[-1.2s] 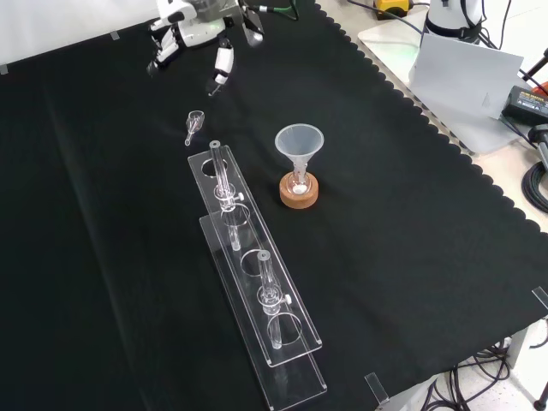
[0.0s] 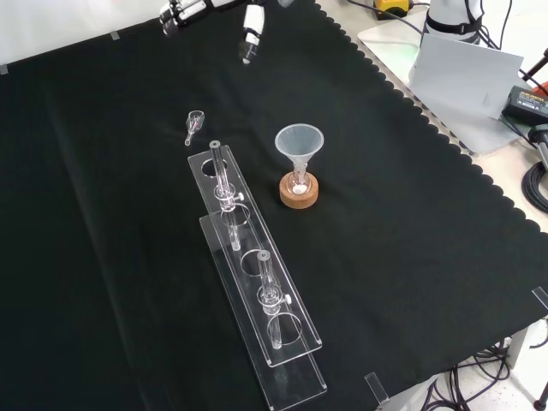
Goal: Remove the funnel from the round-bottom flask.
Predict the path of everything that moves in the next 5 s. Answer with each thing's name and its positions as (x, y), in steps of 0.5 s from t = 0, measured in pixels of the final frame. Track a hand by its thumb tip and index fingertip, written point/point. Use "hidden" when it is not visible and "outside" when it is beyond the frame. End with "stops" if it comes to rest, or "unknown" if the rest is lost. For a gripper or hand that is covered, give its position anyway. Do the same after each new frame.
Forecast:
white five-fingered robot hand: (246, 63)/(170, 33) (281, 61)/(200, 33) (306, 71)/(222, 48) (313, 86)/(227, 67) (331, 101)/(244, 88) (339, 119)/(252, 109) (342, 137)/(256, 128) (342, 145)/(259, 136) (340, 152)/(259, 142) (339, 158)/(260, 147) (336, 161)/(259, 150)

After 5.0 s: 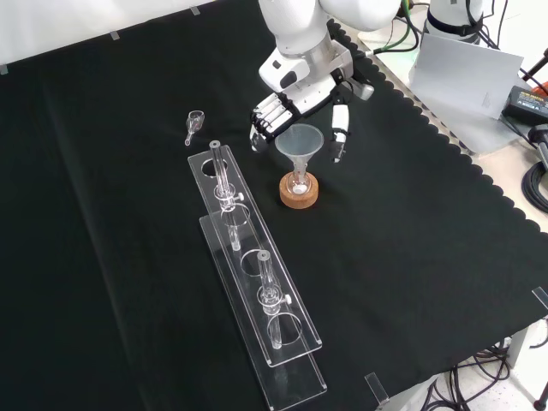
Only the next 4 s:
translucent plastic funnel: (299, 147) (299, 147) (299, 147) (299, 147) (303, 146) (305, 143) (307, 133) (308, 121) (309, 109)
white five-fingered robot hand: (336, 161)/(259, 150) (333, 163)/(259, 153) (331, 162)/(264, 155) (329, 162)/(268, 156) (329, 162)/(273, 154) (333, 159)/(277, 149) (334, 149)/(279, 139) (335, 137)/(280, 127) (336, 125)/(281, 115)

